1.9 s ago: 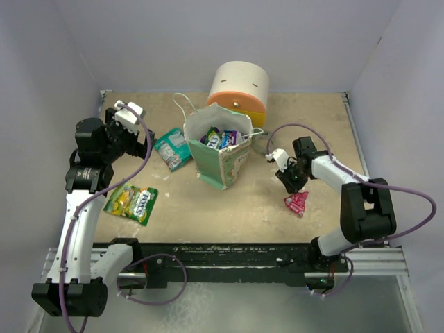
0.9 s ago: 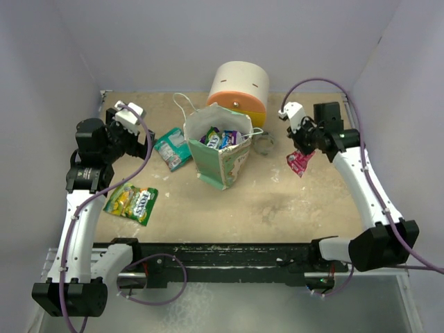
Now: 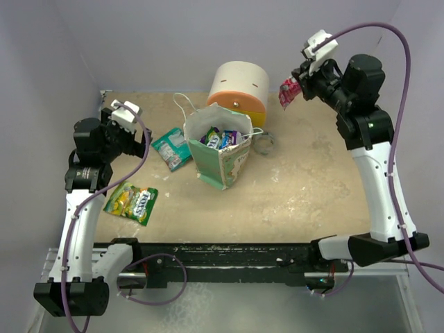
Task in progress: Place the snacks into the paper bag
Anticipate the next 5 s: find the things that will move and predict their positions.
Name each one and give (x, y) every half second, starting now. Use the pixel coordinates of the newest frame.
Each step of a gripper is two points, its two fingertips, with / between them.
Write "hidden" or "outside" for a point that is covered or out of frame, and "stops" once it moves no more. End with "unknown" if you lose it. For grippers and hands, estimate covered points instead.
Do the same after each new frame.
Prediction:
pink snack packet: (289, 92) (239, 96) (216, 118) (220, 137) (218, 141) stops
robot's left gripper: (126, 124)/(152, 137) (122, 125)/(148, 137) (121, 125)/(146, 137) (121, 127)/(147, 139) (122, 129)/(147, 141) (121, 141)/(145, 153) (114, 162)/(137, 172) (93, 183)/(116, 188) (99, 197)/(118, 201) (105, 198)/(118, 202) (111, 198)/(118, 200)
robot's right gripper: (292, 71)/(292, 70) (237, 77)/(237, 76) (212, 100)/(212, 100) (215, 122)/(215, 122) (217, 130)/(220, 123) (223, 120)/(229, 109) (256, 112)/(266, 99) (281, 119)/(295, 107) (293, 123)/(308, 113) stops

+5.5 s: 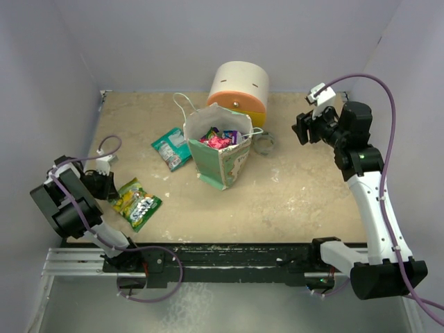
green and yellow candy bag: (135, 204) (137, 196) (137, 180) (140, 176) (140, 165) (144, 143) (163, 115) (202, 114) (223, 120) (229, 129) (227, 135)
robot's left gripper: (119, 196)/(120, 196) (119, 181)/(119, 181) (127, 171)/(127, 171) (130, 169)/(130, 169) (129, 159)/(129, 159) (130, 135)/(130, 135) (147, 103)/(147, 103) (199, 95)/(199, 95) (216, 105)/(216, 105) (223, 119)/(223, 119) (220, 127)/(220, 127)
robot's right gripper: (293, 125)/(308, 116) (293, 126)/(308, 116) (294, 127)/(310, 116) (293, 128)/(310, 116) (293, 129)/(311, 116) (293, 130)/(312, 118) (295, 135)/(315, 123) (300, 142)/(320, 130) (302, 141)/(323, 130) (303, 141)/(324, 130) (301, 144)/(322, 133)

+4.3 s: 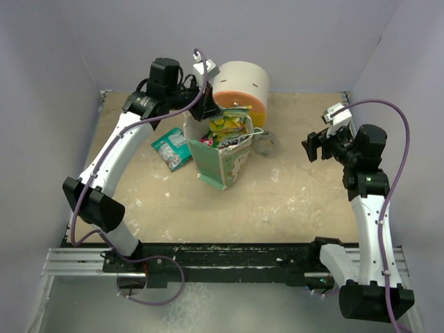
green and yellow candy bag: (229, 128) (228, 133) (227, 138) (227, 140) (225, 141) (221, 144) stops
robot's left gripper: (223, 112)/(223, 112) (221, 125)/(221, 125) (221, 128)/(221, 128) (220, 133)/(222, 134) (215, 135)/(217, 137) (212, 130)/(220, 138) (187, 111)/(202, 128) (127, 119)/(149, 125) (134, 132)/(151, 133) (144, 140)/(158, 139) (152, 146)/(164, 144)
robot's right gripper: (303, 141)/(324, 130) (302, 142)/(323, 131) (302, 144)/(322, 133) (301, 145)/(321, 133) (300, 145)/(321, 134) (300, 145)/(321, 134) (300, 146)/(321, 134) (299, 147)/(320, 135) (300, 150)/(321, 137) (300, 152)/(322, 140) (302, 154)/(324, 142)

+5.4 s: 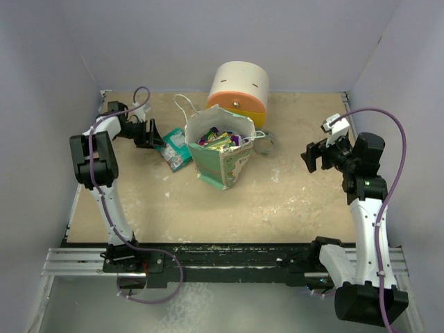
teal snack pouch: (175, 149) (179, 150) (181, 149) (179, 145) (169, 134) (155, 129) (153, 123) (166, 111) (197, 110) (226, 112) (231, 120)
robot's left gripper: (157, 147)/(166, 145) (162, 148)/(167, 146) (165, 147)/(171, 144) (168, 147)/(169, 146) (158, 128)/(158, 128) (147, 124)/(147, 124) (154, 114)/(154, 114) (169, 101)/(169, 101) (212, 102)/(212, 102) (228, 100)/(228, 100) (227, 103)/(227, 103)

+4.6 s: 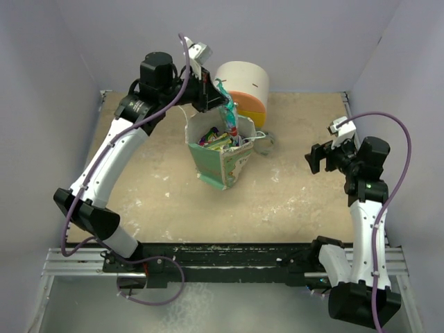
teal snack pouch: (228, 114) (231, 121) (235, 128) (234, 133) (233, 135) (231, 137) (231, 136) (228, 134) stops
robot's left gripper: (229, 99)/(229, 99) (227, 106)/(227, 106) (228, 111)/(229, 111) (224, 119)/(227, 119) (229, 119)/(233, 122) (229, 135)/(232, 138) (226, 135)/(230, 139) (214, 120)/(222, 131) (145, 106)/(169, 118) (117, 113)/(145, 117) (119, 118)/(146, 124)
robot's right gripper: (306, 155)/(329, 144) (306, 155)/(328, 145) (306, 155)/(329, 145) (306, 156)/(328, 145) (306, 155)/(328, 145) (306, 156)/(328, 145) (306, 155)/(328, 145) (305, 155)/(327, 146) (312, 139)/(336, 130) (303, 123)/(329, 112) (313, 121)/(343, 113)

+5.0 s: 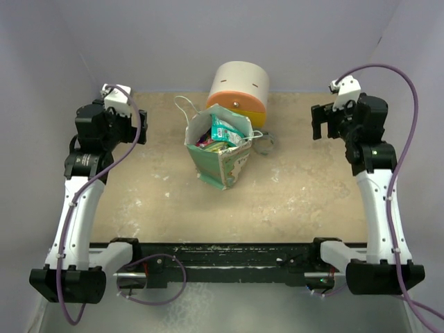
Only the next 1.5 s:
robot's left gripper: (118, 118)/(146, 124) (112, 117)/(142, 124) (115, 126)/(144, 134) (117, 127)/(146, 135)
robot's right gripper: (313, 122)/(343, 113) (310, 124)/(340, 117) (314, 126)/(345, 118) (316, 132)/(348, 125)

